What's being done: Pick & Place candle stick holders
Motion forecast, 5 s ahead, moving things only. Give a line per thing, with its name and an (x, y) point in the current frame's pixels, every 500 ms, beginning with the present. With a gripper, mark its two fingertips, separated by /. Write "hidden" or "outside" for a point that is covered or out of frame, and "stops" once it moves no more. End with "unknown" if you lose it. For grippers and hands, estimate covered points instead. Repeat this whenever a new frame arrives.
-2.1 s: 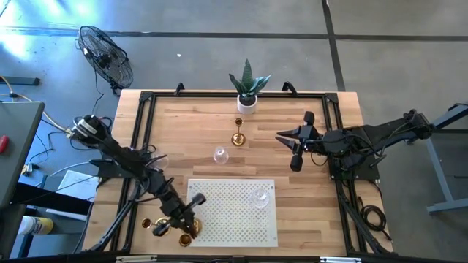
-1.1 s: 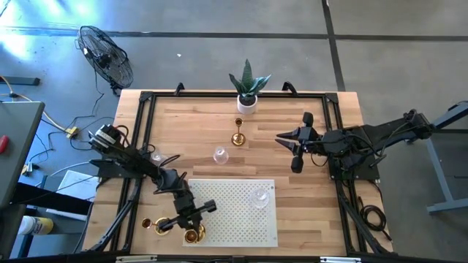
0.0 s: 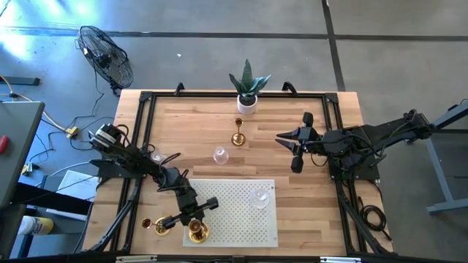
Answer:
robot's left gripper: (200, 240)/(200, 240) (202, 239)/(199, 240) (207, 232)/(205, 233) (206, 232)/(204, 233) (207, 231)/(204, 232) (211, 228)/(198, 235) (206, 223)/(192, 232) (199, 190)/(190, 204) (182, 160)/(176, 174) (174, 146)/(174, 158) (163, 154)/(167, 163)

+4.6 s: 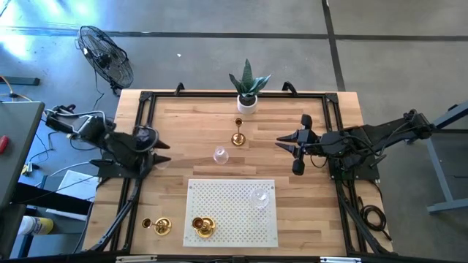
robot's left gripper: (171, 148)/(172, 159) (160, 154)/(166, 162) (158, 163)/(165, 171) (157, 156)/(164, 164) (156, 157)/(164, 164) (154, 159)/(162, 166) (158, 157)/(165, 165) (161, 152)/(167, 161) (164, 152)/(171, 161) (167, 155)/(173, 165) (168, 155)/(173, 164)

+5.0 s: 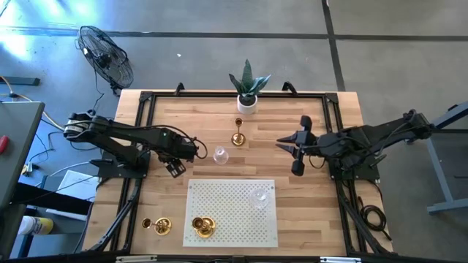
clear wine glass: hidden hidden hidden hidden hidden hidden (197, 155) (204, 172) hidden hidden hidden
robot's left gripper: (168, 155)/(173, 164) (166, 157)/(171, 166) (166, 156)/(169, 160) (169, 153)/(169, 154) (172, 141)/(173, 142) (182, 130)/(183, 132) (191, 153)/(191, 154) (197, 175)/(198, 176) (197, 183)/(197, 184) (196, 187)/(196, 189) (197, 189)/(197, 190)
robot's right gripper: (275, 144)/(276, 141) (271, 147)/(272, 144) (271, 147)/(271, 144) (271, 147)/(271, 144) (271, 147)/(272, 144) (271, 149)/(271, 146) stops

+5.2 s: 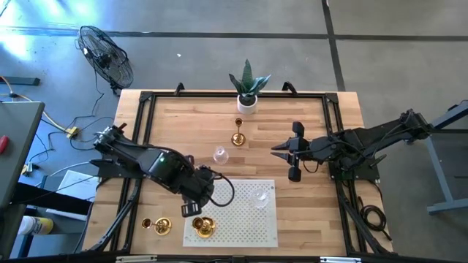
robot's left gripper: (197, 189)/(198, 191) (197, 190)/(198, 192) (198, 192)/(198, 194) (198, 192)/(198, 195) (197, 192)/(197, 196) (195, 195)/(196, 199) (200, 193)/(200, 199) (200, 191)/(201, 201) stops

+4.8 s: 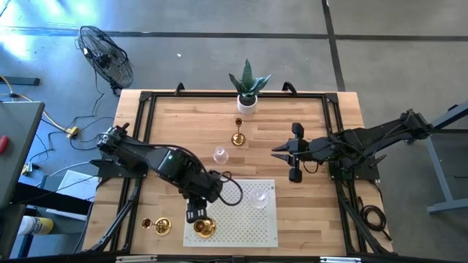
robot's left gripper: (202, 197)/(203, 208) (201, 194)/(202, 204) (202, 188)/(203, 198) (202, 183)/(202, 194) (199, 167)/(200, 178) (181, 186)/(179, 199) (162, 210)/(159, 222) (146, 215)/(149, 225) (148, 214)/(152, 223) (146, 215)/(151, 224) (141, 215)/(146, 224)

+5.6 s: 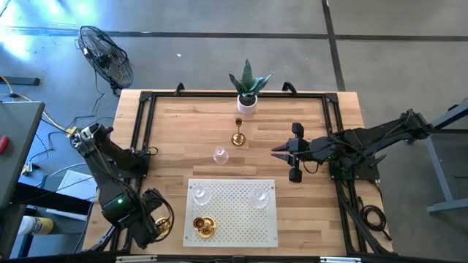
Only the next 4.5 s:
slender brass candlestick holder: (158, 226) (158, 226) (158, 226) (158, 226) (156, 223) (152, 213) (157, 203) (167, 187) (179, 156) (182, 133)
robot's left gripper: (140, 213)/(145, 222) (142, 210)/(148, 219) (142, 212)/(147, 220) (148, 208)/(152, 217) (147, 214)/(148, 215) (146, 209)/(146, 210) (151, 204)/(151, 204) (157, 186)/(157, 186) (162, 160)/(162, 160) (167, 126)/(167, 126)

